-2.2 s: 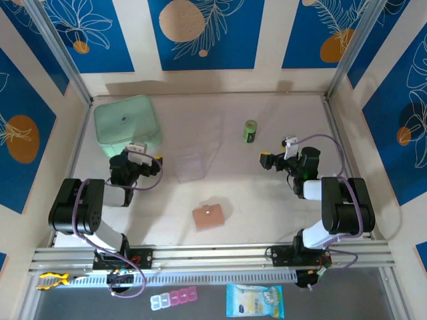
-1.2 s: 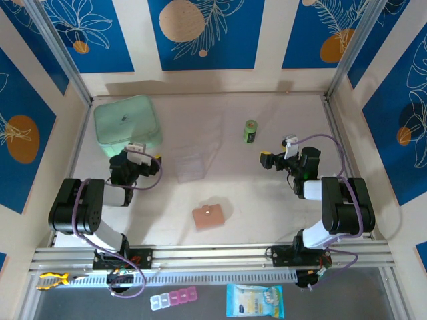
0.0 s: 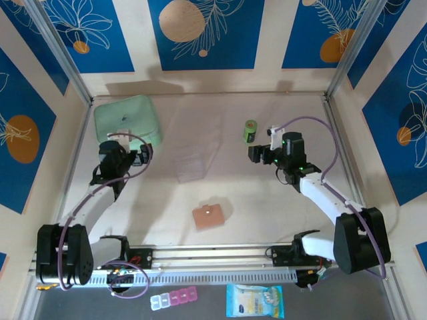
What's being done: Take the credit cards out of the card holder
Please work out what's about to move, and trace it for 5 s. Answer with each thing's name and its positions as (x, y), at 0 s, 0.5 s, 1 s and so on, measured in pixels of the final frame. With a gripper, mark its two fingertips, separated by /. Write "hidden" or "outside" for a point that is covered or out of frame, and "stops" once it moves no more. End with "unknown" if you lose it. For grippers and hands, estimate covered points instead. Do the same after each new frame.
clear plastic card stand: (189, 164) (189, 164) (189, 164) (190, 164) (193, 162) (201, 160) (206, 158) (210, 157) stops
robot's left gripper: (120, 145)/(143, 142) (138, 159)/(155, 153) (160, 165)/(173, 161) (170, 160)/(177, 159) (175, 158)/(176, 158) (192, 152)/(192, 152) (199, 150)/(200, 150) (198, 151)/(200, 151) (196, 149)/(200, 149) (180, 146)/(187, 146) (137, 152)/(147, 150)
robot's right gripper: (256, 144)/(275, 143) (230, 166)/(246, 161) (229, 167)/(244, 164) (234, 165)/(249, 163) (237, 164)/(251, 162) (245, 163)/(259, 161) (252, 162)/(266, 161) (252, 162)/(267, 162) (248, 166)/(263, 164) (224, 202)/(232, 184) (211, 218)/(210, 195)

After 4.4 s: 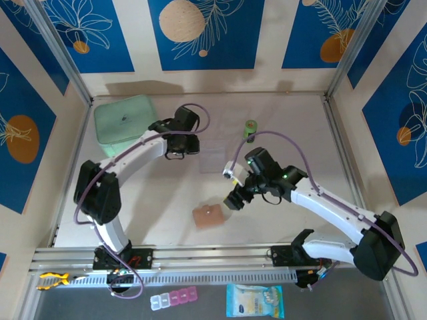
pinkish-brown card holder: (208, 217) (208, 217) (208, 217) (208, 217) (208, 216) (210, 210) (213, 202) (213, 197) stops
robot's left gripper: (185, 146)/(192, 145) (142, 150)/(151, 149) (132, 162)/(142, 161) (132, 162)/(142, 161) (132, 162)/(142, 161) (133, 162)/(143, 161) (148, 169)/(157, 165) (161, 177)/(169, 172) (171, 180)/(179, 177) (179, 181)/(182, 179) (193, 182)/(194, 182)
robot's right gripper: (226, 195)/(237, 180) (213, 217)/(212, 195) (211, 220)/(208, 196) (209, 221)/(206, 199) (210, 221)/(208, 202) (208, 211)/(214, 196) (212, 194)/(225, 192) (208, 188)/(222, 189) (205, 189)/(222, 190) (208, 185)/(227, 186) (217, 186)/(227, 187)

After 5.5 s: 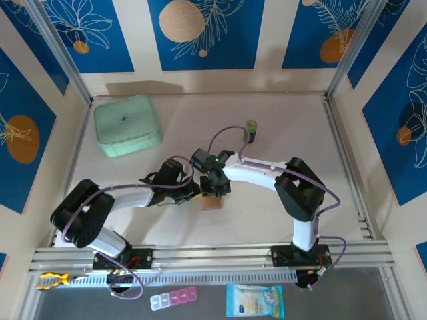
pinkish-brown card holder: (211, 196) (212, 197) (212, 197) (212, 197) (212, 197) (212, 197) (211, 196) (211, 196) (211, 196) (203, 195) (203, 197)
robot's left gripper: (200, 189)/(200, 189) (201, 190)/(201, 190) (206, 191)/(206, 191) (206, 192)/(207, 192) (206, 192)/(206, 192) (201, 187)/(202, 187) (193, 182)/(193, 182) (182, 181)/(183, 180) (172, 181)/(173, 180) (171, 185)/(172, 184) (175, 189)/(176, 188)
robot's right gripper: (211, 189)/(219, 189) (213, 191)/(220, 191) (216, 191)/(219, 191) (221, 189)/(225, 189) (227, 190)/(232, 191) (224, 188)/(228, 189) (224, 190)/(227, 191) (225, 188)/(226, 189) (225, 185)/(226, 185) (213, 180)/(215, 180) (220, 180)/(222, 180)

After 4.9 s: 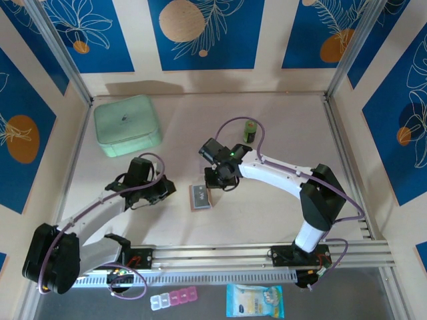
pinkish-brown card holder: (202, 197) (209, 196) stops
robot's left gripper: (172, 187)/(173, 186) (185, 194)/(185, 194) (191, 193)/(191, 192) (187, 194)/(188, 194) (187, 194)/(187, 194) (187, 194)/(187, 194) (186, 195)/(186, 195) stops
robot's right gripper: (216, 180)/(217, 180) (235, 185)/(237, 185) (236, 187)/(237, 187) (233, 188)/(234, 188) (232, 190)/(238, 190) (240, 186)/(249, 187) (236, 178)/(245, 179) (208, 181)/(220, 181) (220, 186)/(238, 186) stops

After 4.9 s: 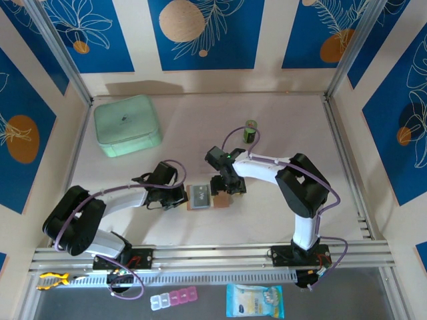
robot's left gripper: (185, 197)/(185, 197) (185, 202)/(186, 202) (186, 203)/(186, 202) (186, 195)/(187, 195) (193, 196)/(193, 196) stops
robot's right gripper: (221, 189)/(239, 189) (221, 195)/(240, 193) (221, 195)/(240, 194) (219, 190)/(237, 190) (210, 189)/(223, 191) (204, 190)/(212, 192) (205, 194)/(212, 195) (205, 195)/(210, 196) (210, 196)/(216, 198) (208, 192)/(216, 194) (205, 193)/(211, 195)

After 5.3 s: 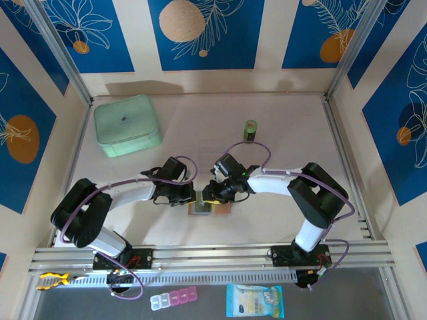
black credit card: (203, 202) (205, 202) (207, 202) (207, 202) (207, 202) (208, 202) (213, 201) (218, 201) stops
robot's right gripper: (205, 195)/(211, 197) (209, 196)/(215, 197) (210, 192)/(217, 194) (214, 196)/(220, 198) (211, 197)/(216, 199) (213, 197)/(215, 197) (221, 196)/(222, 196) (224, 195)/(225, 196) stops

